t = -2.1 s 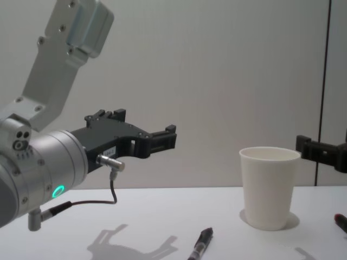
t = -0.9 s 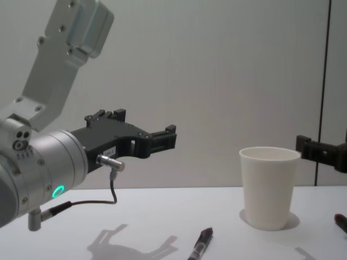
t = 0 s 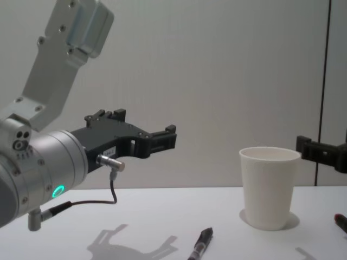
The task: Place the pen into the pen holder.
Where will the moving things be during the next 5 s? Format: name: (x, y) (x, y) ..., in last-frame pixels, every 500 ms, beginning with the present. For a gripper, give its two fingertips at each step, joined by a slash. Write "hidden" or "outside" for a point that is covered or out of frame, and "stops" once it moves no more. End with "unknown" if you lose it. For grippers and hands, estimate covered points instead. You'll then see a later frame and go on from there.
right gripper: (301, 143)/(346, 135) (318, 152)/(346, 145) (328, 163)/(346, 158) (331, 177)/(346, 172) (325, 195)/(346, 189) (322, 209)/(346, 201) (322, 217)/(346, 207) (324, 225)/(346, 213) (329, 230)/(346, 218) (333, 230)/(346, 221) (335, 230)/(346, 222)

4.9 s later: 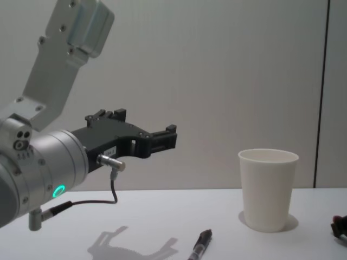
black marker with red ends: (344, 225) (344, 225) (344, 225) (345, 225) (345, 225) (344, 225) (344, 225) (344, 223) (343, 195) (342, 149) (336, 103)
right gripper: (335, 230)/(346, 222) (336, 230)/(346, 223) (338, 229)/(346, 224) (340, 229)/(346, 224) (342, 229)/(346, 224) (345, 229)/(346, 224) (345, 229)/(346, 224) (345, 227)/(346, 223) (343, 200)/(346, 195) (340, 153)/(346, 149) (332, 105)/(341, 102)

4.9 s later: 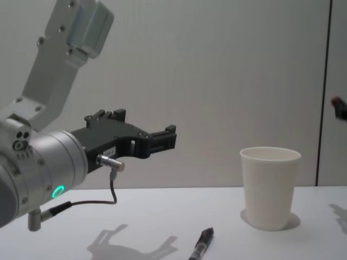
black marker with red ends: (342, 108) (314, 85) (285, 63) (256, 41) (252, 66) (247, 92) (251, 113) (254, 120) (256, 123) (257, 123) (260, 125)
right gripper: (338, 112)/(346, 108) (306, 77)/(316, 75) (274, 43)/(284, 41) (241, 9)/(253, 7) (236, 38)/(248, 35) (232, 67)/(244, 63) (235, 90)/(246, 86) (236, 96)/(248, 92) (237, 99)/(248, 95) (237, 98)/(249, 94) (240, 100)/(251, 96)

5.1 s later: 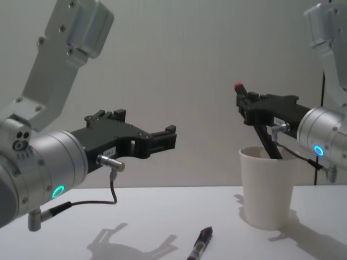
black marker with red ends: (260, 125) (261, 156) (263, 167) (264, 171) stops
right gripper: (240, 100)/(252, 96) (237, 101)/(256, 97) (230, 104)/(265, 95) (227, 105)/(268, 95) (230, 102)/(271, 89) (241, 118)/(277, 100) (250, 117)/(281, 102) (275, 101)/(299, 94) (297, 114)/(315, 110) (300, 123)/(319, 119) (297, 132)/(320, 127)

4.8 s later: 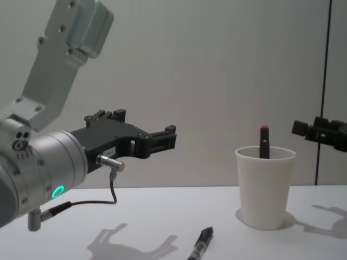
left gripper: (121, 114)/(171, 131) (121, 114)/(171, 131) (121, 114)/(171, 131) (121, 114)/(171, 131) (121, 114)/(171, 131) (121, 115)/(171, 132) (124, 125)/(174, 141) (134, 159)/(185, 172) (150, 197)/(202, 211) (163, 215)/(216, 231) (168, 226)/(222, 245)
right gripper: (298, 128)/(319, 123) (294, 139)/(322, 133) (293, 145)/(327, 137) (293, 148)/(333, 140) (297, 146)/(343, 138) (300, 144)/(346, 135) stops

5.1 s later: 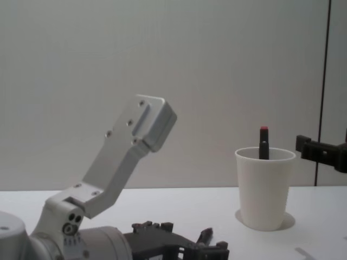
black and clear ballpoint pen: (198, 251) (198, 251) (198, 251) (198, 251) (198, 251) (198, 251) (198, 251) (203, 252) (205, 253) (200, 250) (181, 230)
left gripper: (168, 228)/(223, 248) (166, 238)/(221, 257) (165, 244)/(220, 259) (168, 246)/(221, 259) (177, 249)/(214, 259) (180, 250)/(209, 259) (184, 253)/(203, 259) (186, 254)/(200, 259) (187, 254)/(198, 259) (182, 251)/(194, 256) (165, 231)/(177, 237)

